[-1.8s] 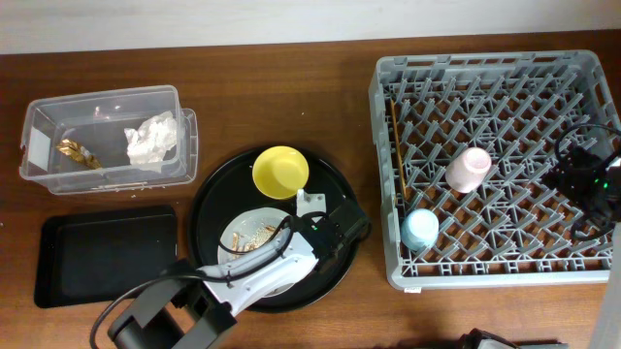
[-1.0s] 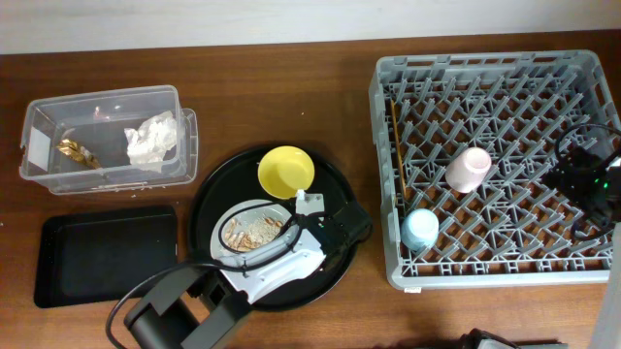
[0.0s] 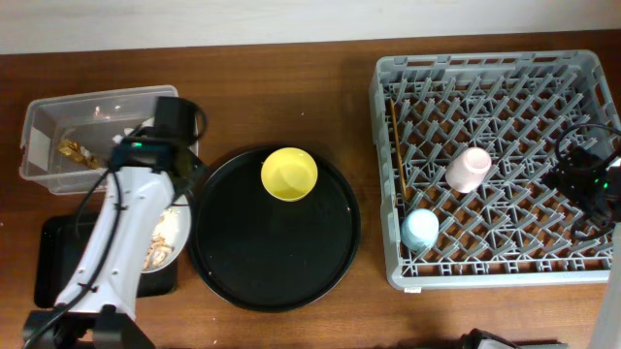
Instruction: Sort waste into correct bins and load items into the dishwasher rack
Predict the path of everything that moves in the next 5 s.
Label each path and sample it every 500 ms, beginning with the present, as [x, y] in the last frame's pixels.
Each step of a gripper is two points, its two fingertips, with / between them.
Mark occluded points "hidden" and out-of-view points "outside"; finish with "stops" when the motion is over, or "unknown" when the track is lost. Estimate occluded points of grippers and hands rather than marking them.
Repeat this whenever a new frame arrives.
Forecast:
light grey plate: [147, 229] [124, 222] [130, 215] [123, 228] [146, 229] [230, 238] [266, 251] stops
rice and food scraps: [147, 240] [121, 237] [119, 242] [121, 249] stops
robot's left gripper: [172, 181]/[172, 181] [140, 172]/[140, 172] [118, 172]/[118, 172] [98, 186]/[98, 186] [121, 188]/[121, 188] [276, 214]/[276, 214] [295, 238]/[314, 237] [156, 187]/[196, 161] [103, 208]/[142, 167] stops
robot's right gripper: [562, 179]/[614, 220] [562, 179]/[614, 220] [562, 179]/[614, 220] [562, 179]/[614, 220] [562, 179]/[614, 220] [562, 179]/[614, 220] [562, 179]/[614, 220] [562, 179]/[614, 220] [486, 150]/[526, 181] [243, 181]/[285, 160] [252, 183]/[270, 176]

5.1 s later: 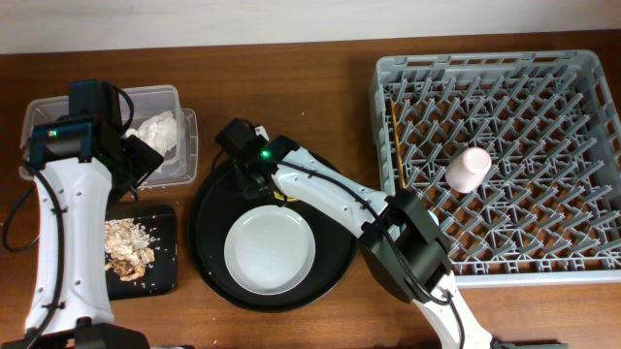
yellow bowl: [289, 174] [293, 175] [522, 114] [514, 111] [499, 110] [484, 109] [469, 108] [467, 113] stops
light grey plate: [270, 249] [270, 249] [270, 249] [270, 249] [270, 249] [270, 249] [270, 249] [270, 249] [267, 250] [328, 183] [422, 85]
robot's right gripper: [255, 181]/[269, 175] [270, 182]/[270, 182] [498, 94]/[498, 94] [518, 102]/[518, 103] [448, 62]/[448, 63] [470, 91]/[474, 101] [460, 68]/[469, 71] [447, 93]/[472, 100] [297, 238]/[310, 232] [341, 166]/[341, 166] [469, 99]/[469, 99]

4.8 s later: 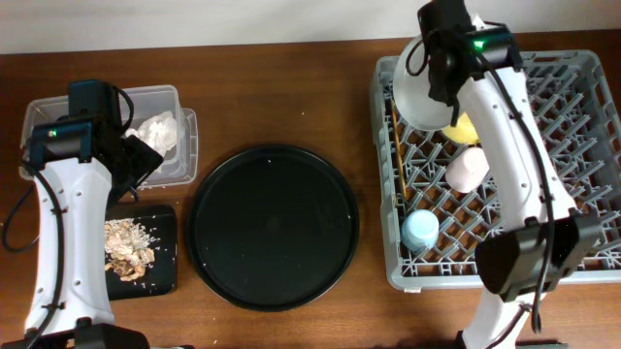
light grey plate: [425, 83] [417, 88] [410, 93] stops
robot's left gripper: [102, 208]/[142, 167] [102, 208]/[142, 167] [102, 208]/[142, 167] [102, 208]/[141, 167] [101, 208]/[141, 166] [101, 208]/[141, 166] [101, 208]/[141, 166] [104, 211]/[144, 170] [169, 226]/[213, 211] [166, 226]/[218, 224] [148, 225]/[204, 222]
robot's right gripper: [475, 92]/[476, 92] [422, 113]/[443, 115] [452, 206]/[518, 219] [453, 230]/[515, 246] [445, 213]/[493, 216] [434, 210]/[484, 208] [438, 210]/[490, 207] stops

